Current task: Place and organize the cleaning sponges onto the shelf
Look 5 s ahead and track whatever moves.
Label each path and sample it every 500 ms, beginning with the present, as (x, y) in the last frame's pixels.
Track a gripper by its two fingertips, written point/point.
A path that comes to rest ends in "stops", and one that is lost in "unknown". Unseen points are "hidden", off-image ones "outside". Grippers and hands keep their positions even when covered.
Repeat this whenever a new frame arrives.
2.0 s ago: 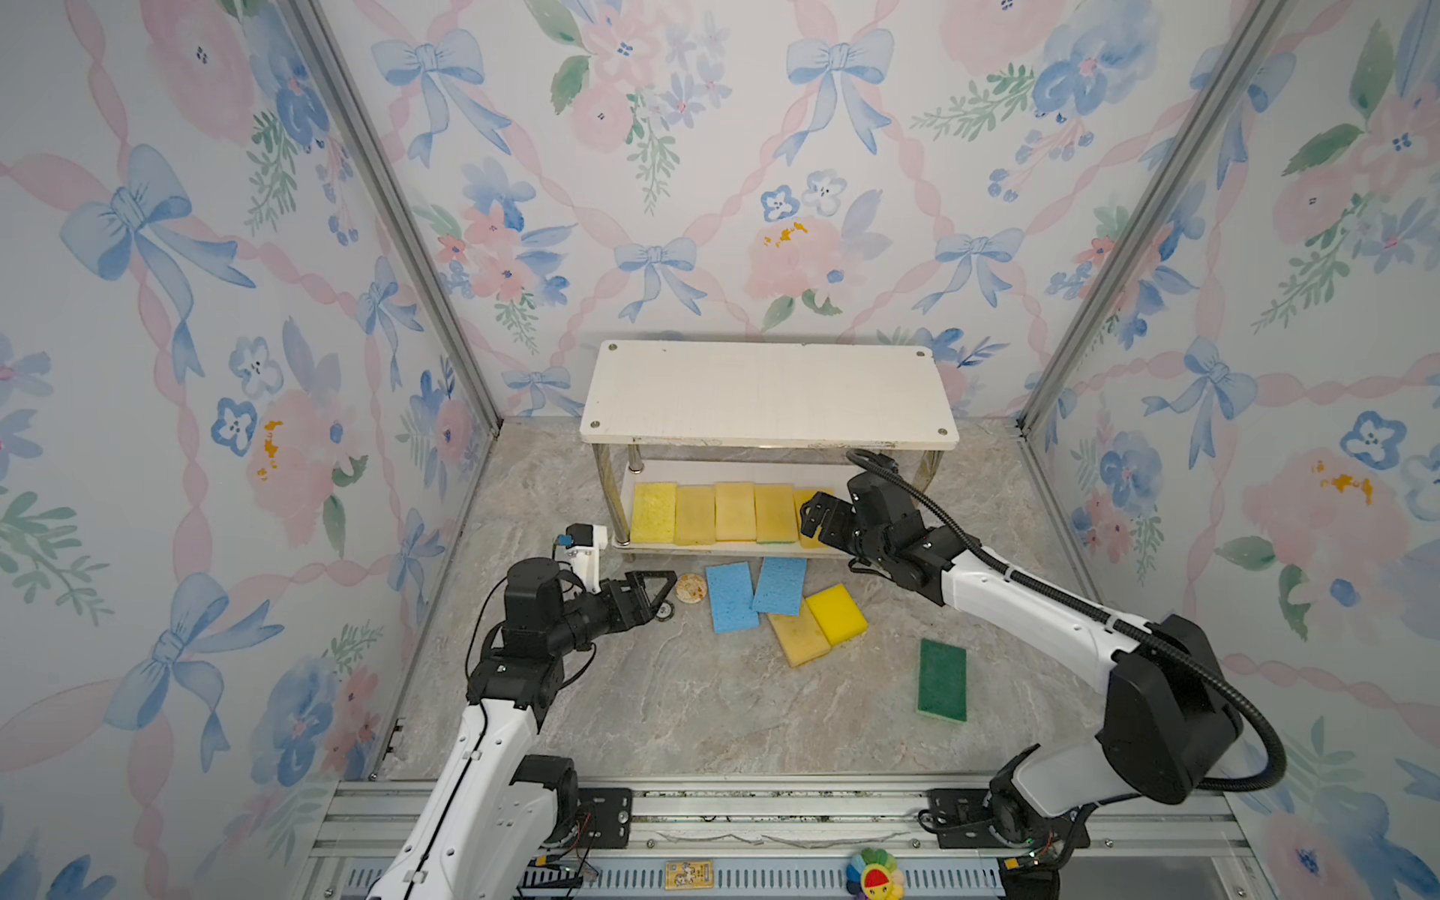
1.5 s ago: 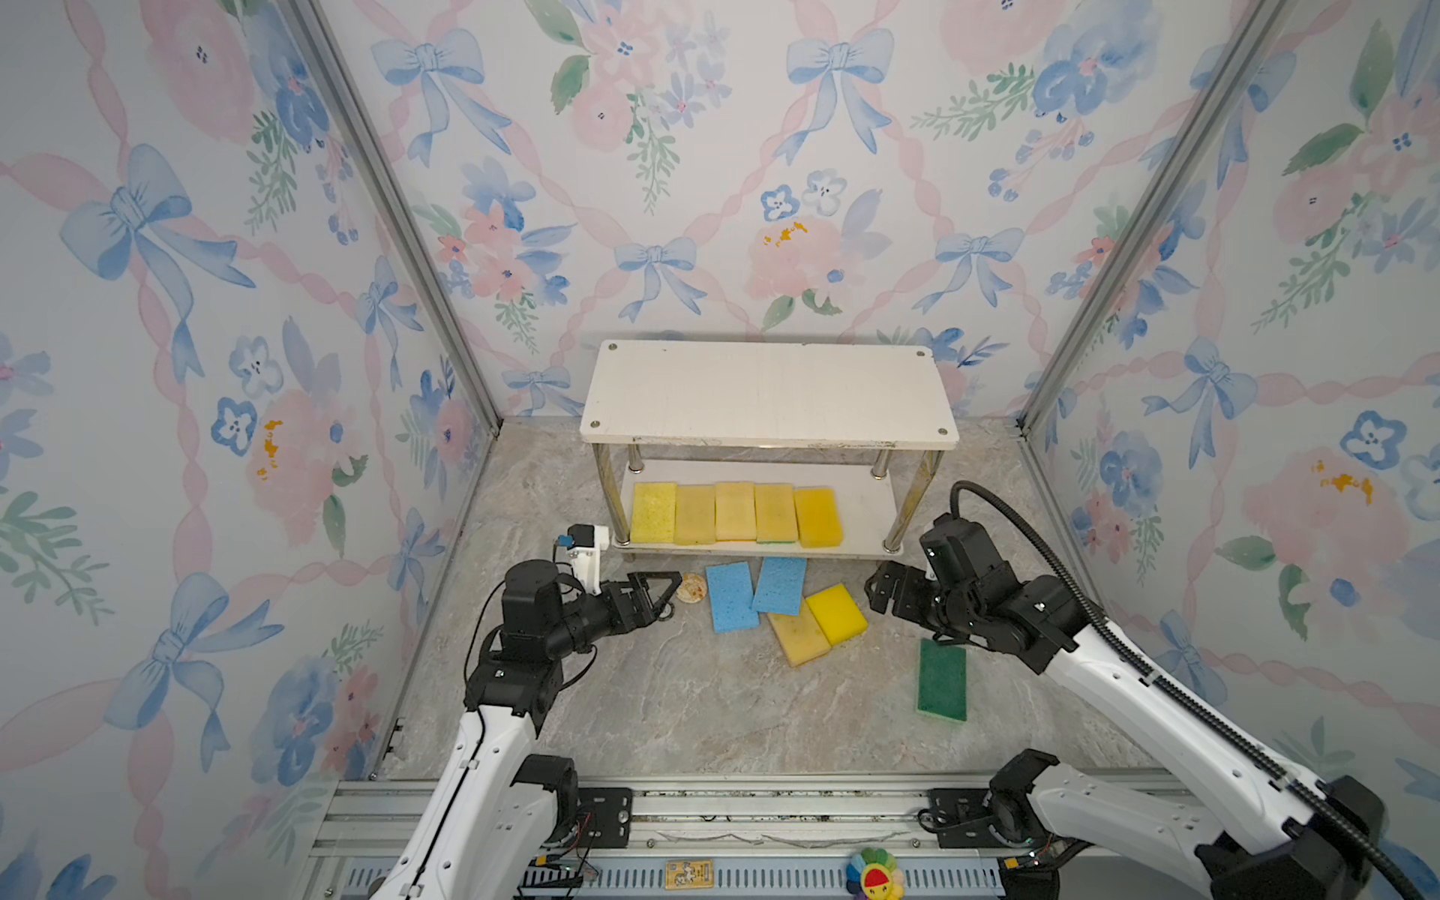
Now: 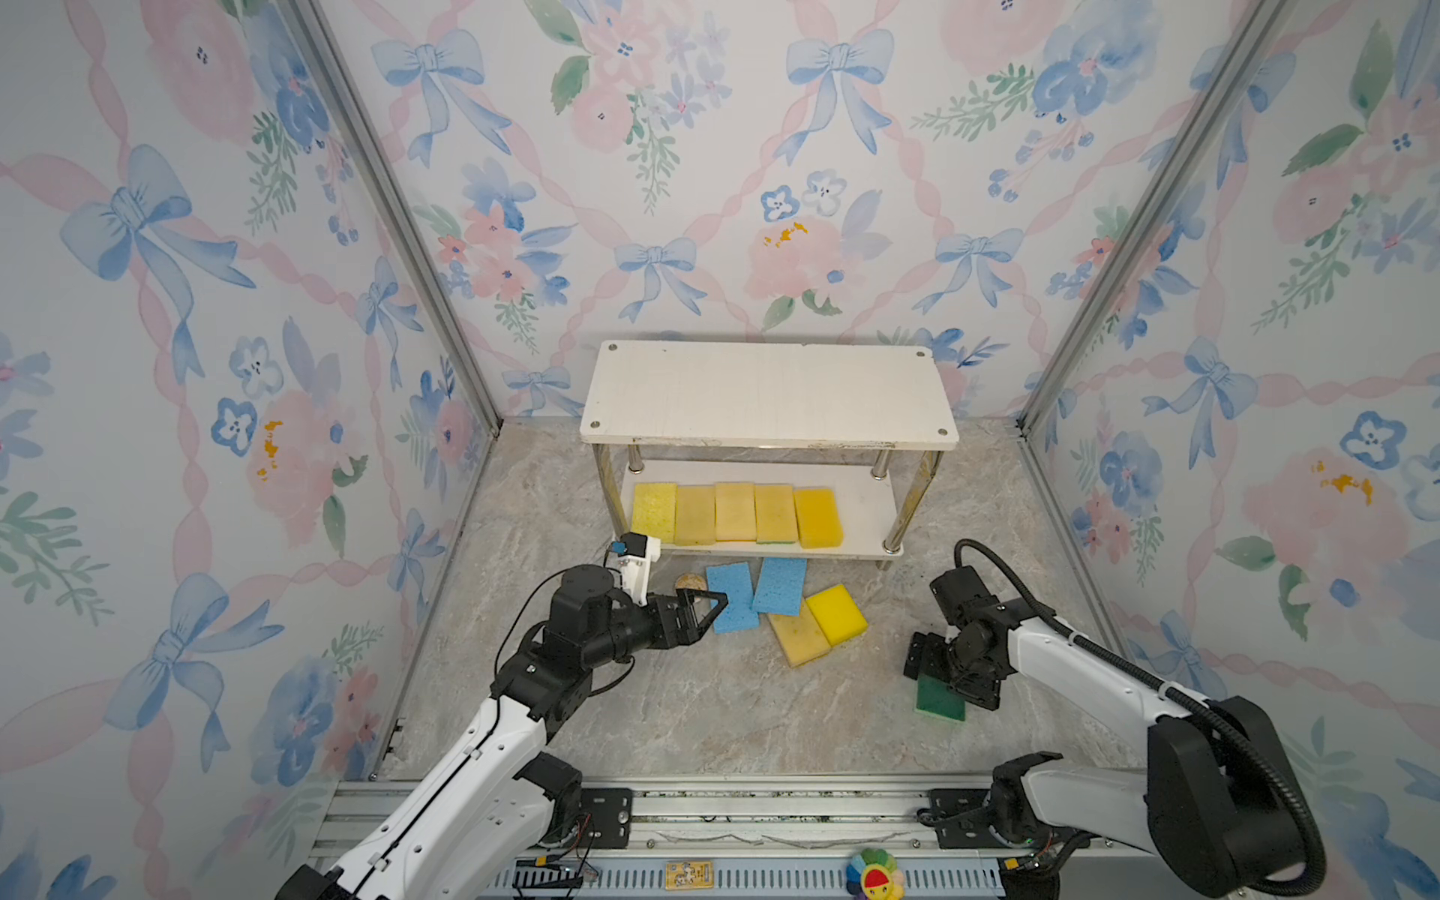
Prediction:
green scouring sponge: (943, 679) (920, 667) (850, 637) (790, 633) (784, 636) (778, 639) (777, 639) (781, 641) (781, 641) (782, 634) (784, 606)
robot's left gripper: (687, 602)/(725, 599) (686, 607)/(723, 603) (706, 607)/(737, 601) (726, 605)/(748, 599) (742, 614)/(759, 609) (752, 611)/(753, 611) (753, 607)/(754, 607) (762, 605)/(763, 605) (762, 605)/(763, 605) (761, 604)/(762, 604) (717, 572)/(728, 572)
robot's right gripper: (908, 674)/(961, 696) (905, 676)/(946, 688) (817, 643)/(853, 634) (767, 658)/(800, 640) (757, 661)/(789, 642) (752, 661)/(792, 637) (804, 631)/(842, 614) (814, 654)/(835, 644) (795, 659)/(809, 652) (800, 653)/(804, 651) (806, 630)/(807, 629)

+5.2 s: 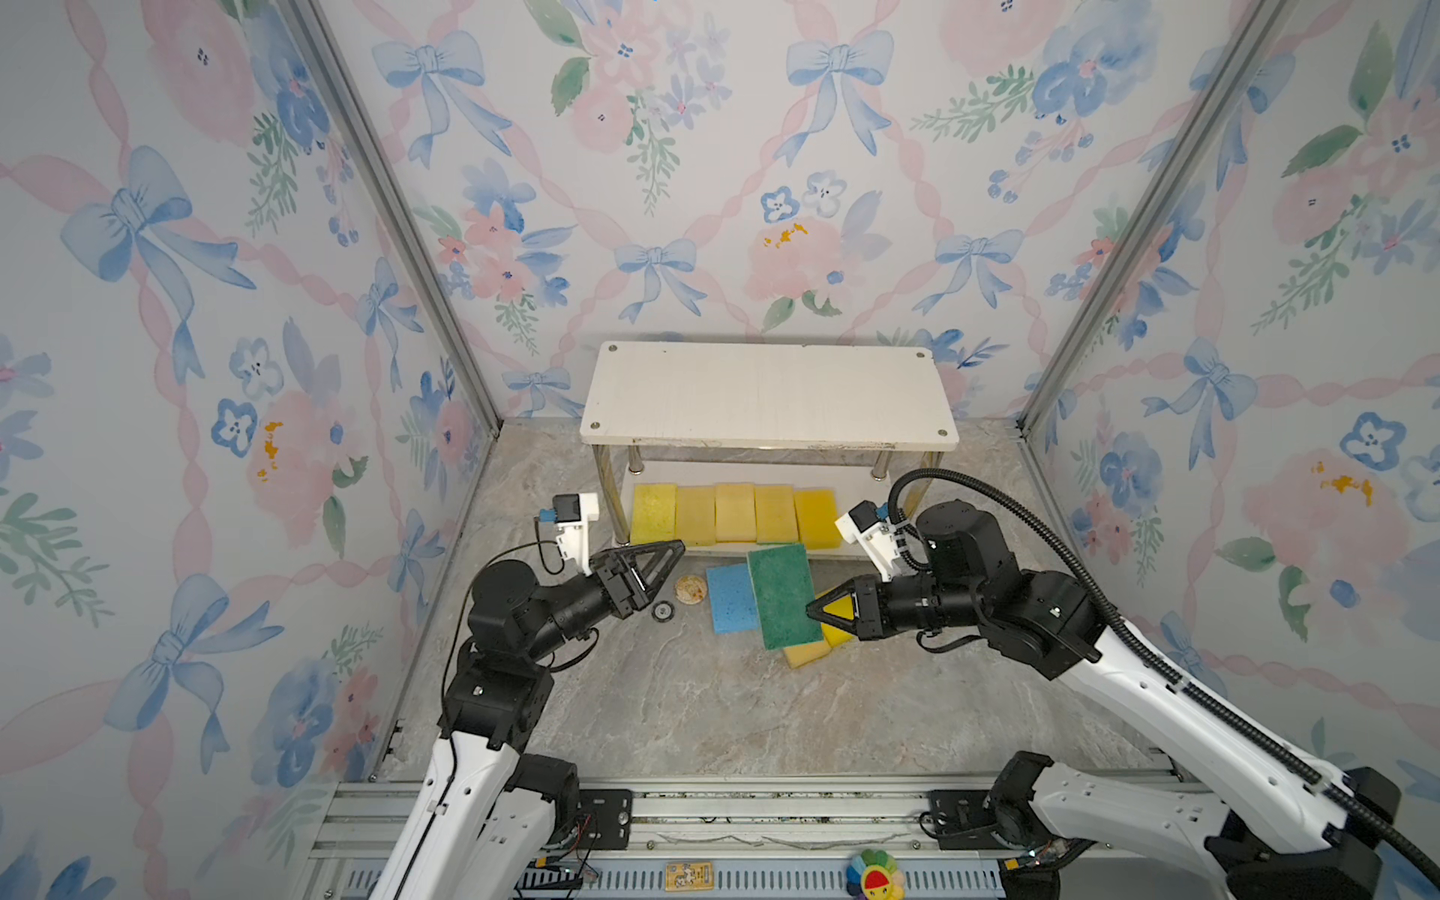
green scouring sponge: (785, 596) (727, 436) (641, 380) (630, 391) (619, 400) stops
robot's left gripper: (666, 546)/(682, 546) (620, 571)/(654, 566) (616, 565)/(657, 567) (617, 566)/(659, 568) (617, 566)/(659, 568) (617, 566)/(659, 568) (616, 566)/(660, 569) (618, 566)/(663, 569) (659, 583)/(704, 592) (732, 659)/(766, 657) (769, 661)/(797, 656)
robot's right gripper: (810, 609)/(811, 608) (750, 456)/(751, 456) (660, 399)/(662, 400) (640, 408)/(641, 408) (632, 398)/(643, 411) (635, 395)/(652, 412) (637, 390)/(661, 406) (699, 409)/(733, 416) (850, 550)/(895, 547) (877, 641)/(925, 642) (886, 643)/(934, 644)

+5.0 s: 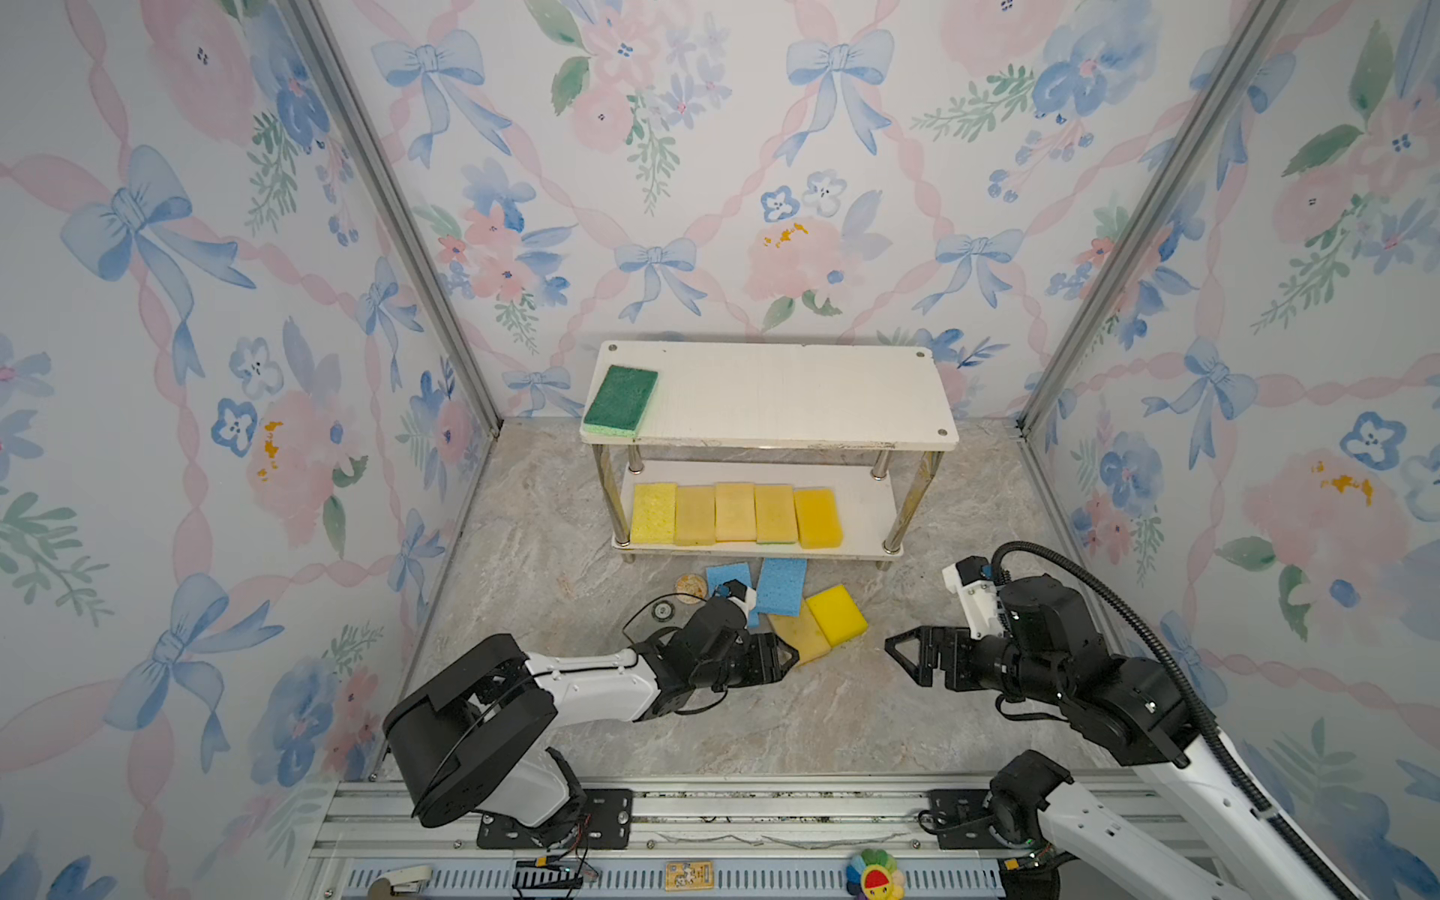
pale orange sponge: (796, 632) (796, 632) (802, 632) (819, 659) (833, 652) (838, 641) (839, 630) stops
blue sponge: (781, 585) (781, 585) (787, 587) (817, 610) (832, 638) (839, 647) stops
bright yellow sponge: (835, 614) (835, 614) (841, 615) (868, 632) (883, 656) stops
robot's left gripper: (769, 661)/(797, 656) (781, 657)/(803, 653) (789, 657)/(798, 655) (800, 681)/(802, 680) (812, 680)/(814, 680) (812, 672)/(814, 672) (817, 661)/(819, 661) (818, 661)/(820, 661) (818, 660)/(820, 660) (815, 661)/(819, 661) (775, 634)/(800, 633)
robot's right gripper: (886, 643)/(934, 644) (894, 648)/(943, 649) (895, 647)/(944, 648) (894, 647)/(944, 649) (885, 657)/(935, 662) (874, 654)/(917, 663) (866, 652)/(897, 657) (856, 655)/(879, 658) (850, 658)/(866, 659) stops

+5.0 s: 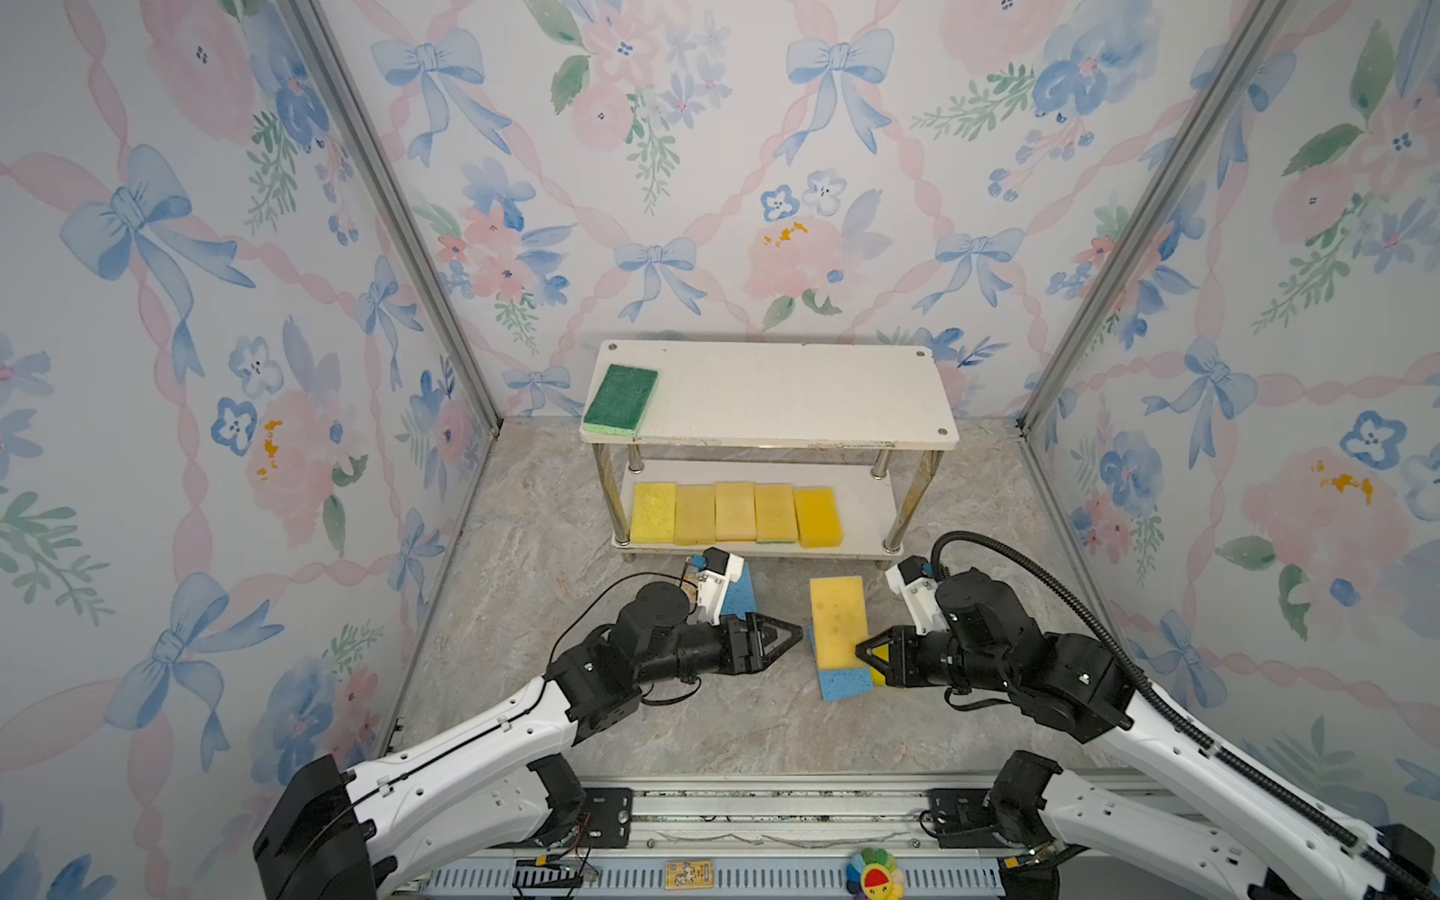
pale orange sponge: (839, 623) (845, 569) (850, 536) (824, 505) (778, 470) (734, 432) (689, 394) (677, 392) stops
robot's left gripper: (775, 634)/(800, 633) (713, 637)/(741, 633) (707, 642)/(737, 638) (699, 628)/(732, 625) (673, 596)/(712, 598) (616, 573)/(672, 579) (600, 576)/(661, 583) stops
robot's right gripper: (858, 652)/(859, 652) (864, 601)/(865, 601) (872, 572)/(873, 571) (846, 539)/(847, 539) (762, 481)/(764, 481) (705, 434)/(707, 434) (696, 407)/(698, 408) (687, 414)/(701, 421) (681, 405)/(704, 419) (670, 402)/(693, 417) (668, 409)/(696, 421)

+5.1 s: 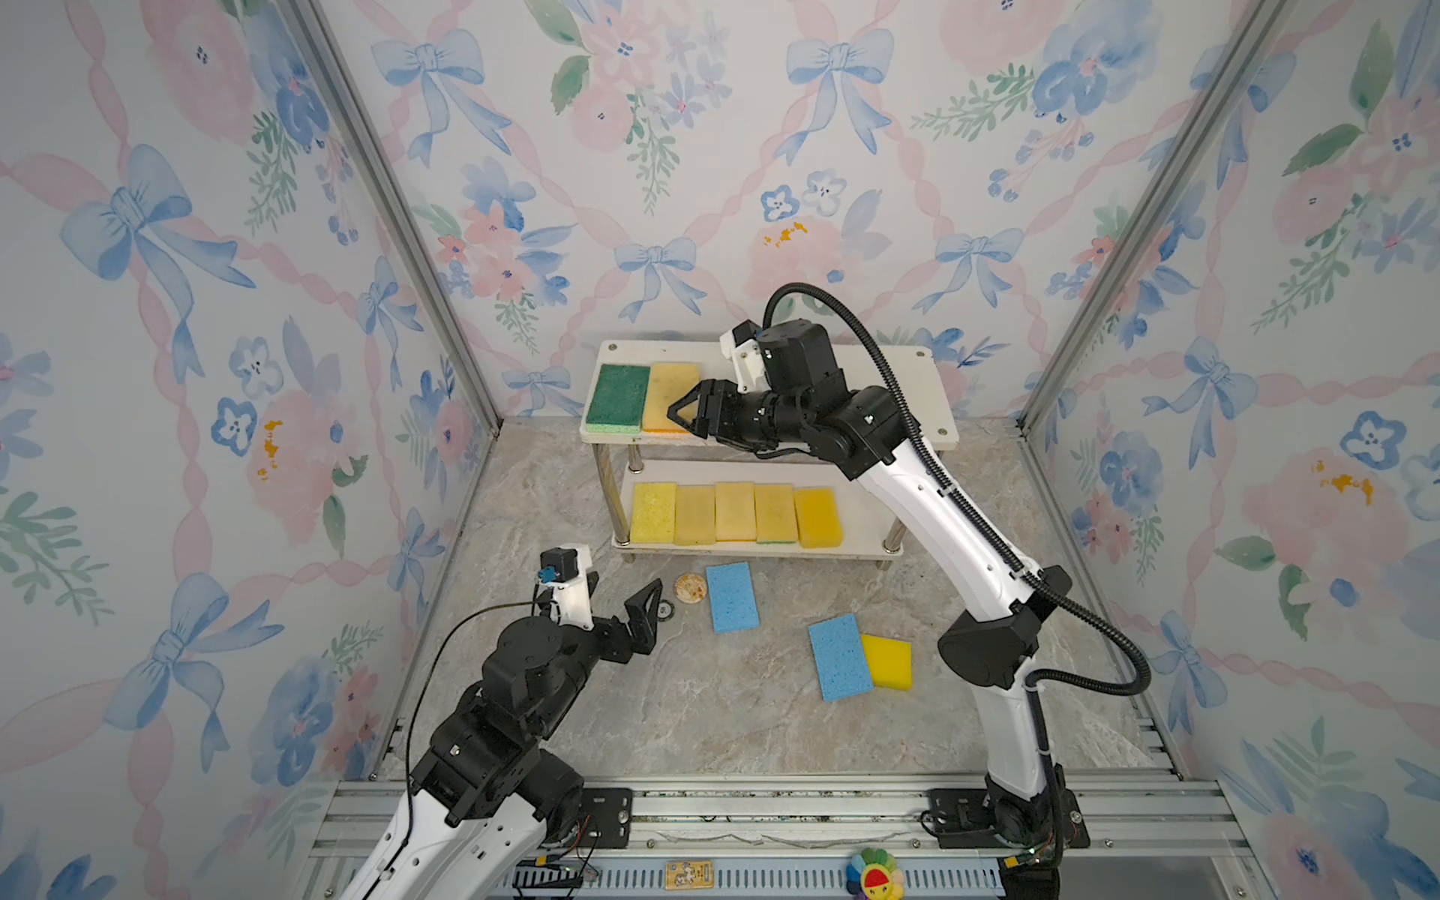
blue sponge: (731, 596) (731, 596) (731, 596) (731, 596) (731, 596) (731, 596) (731, 596) (735, 603) (750, 598) (772, 593) (779, 589)
robot's left gripper: (598, 575)/(659, 583) (597, 575)/(658, 583) (598, 576)/(660, 583) (621, 583)/(680, 593) (672, 624)/(721, 624) (701, 621)/(737, 619) (710, 616)/(738, 615) (721, 621)/(723, 620) (730, 618)/(733, 618) (756, 617)/(758, 617) (765, 616)/(767, 615)
robot's right gripper: (668, 413)/(697, 423) (671, 426)/(707, 429) (700, 502)/(741, 490) (788, 633)/(838, 621) (800, 650)/(850, 639) (807, 648)/(858, 636) (818, 645)/(868, 635) (818, 647)/(869, 637) (811, 640)/(859, 635) (797, 619)/(833, 617) (794, 616)/(809, 615)

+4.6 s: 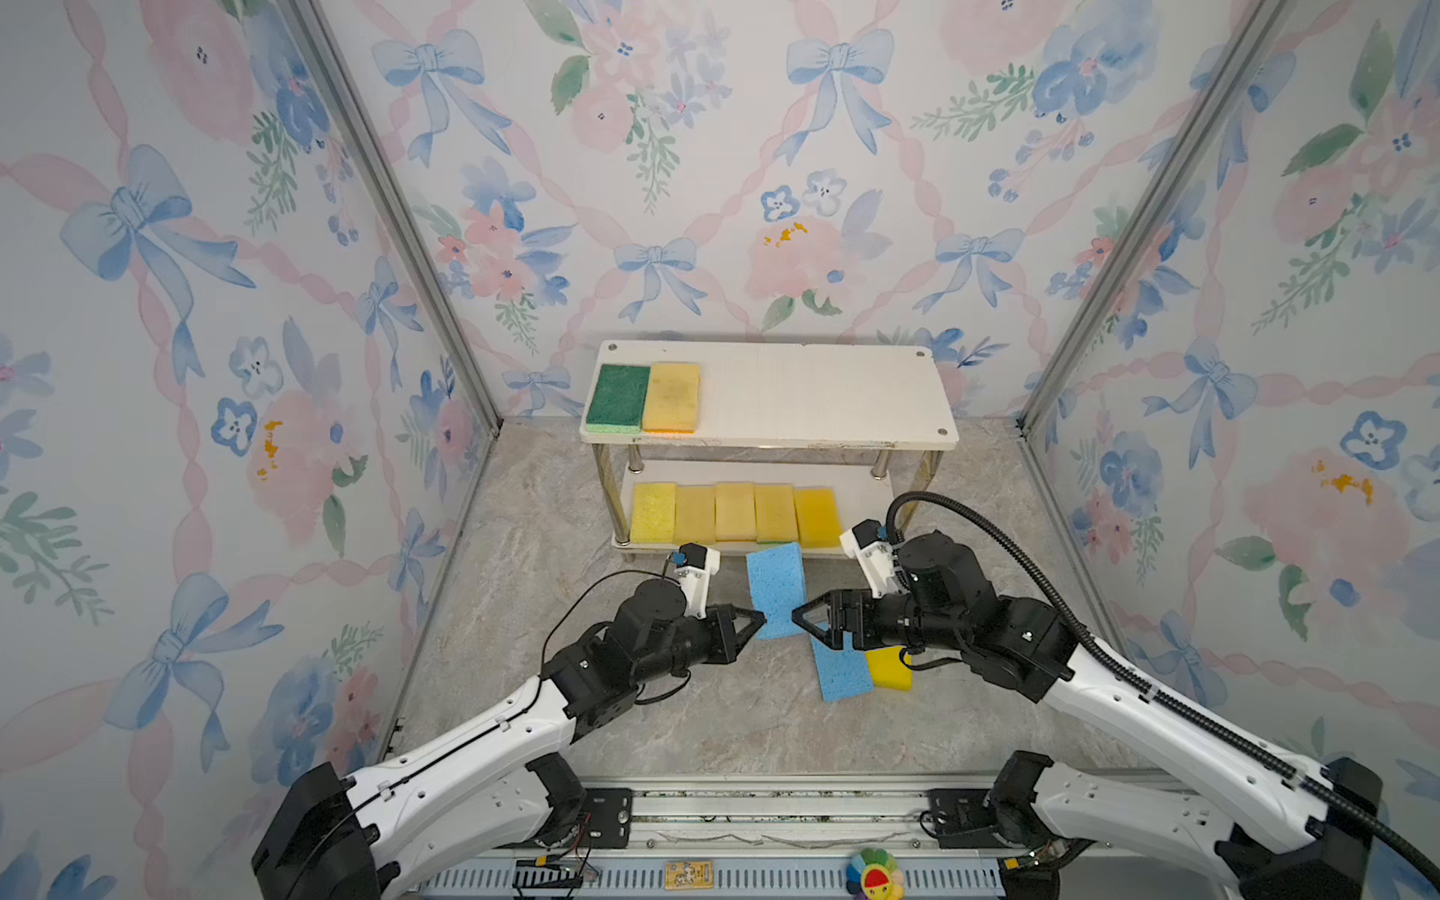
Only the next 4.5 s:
robot's right gripper: (794, 617)/(827, 614) (795, 617)/(807, 616) (803, 615)/(804, 615) (813, 617)/(814, 617) (800, 640)/(801, 640) (810, 626)/(831, 624) (811, 633)/(834, 631) (795, 633)/(810, 632) stops

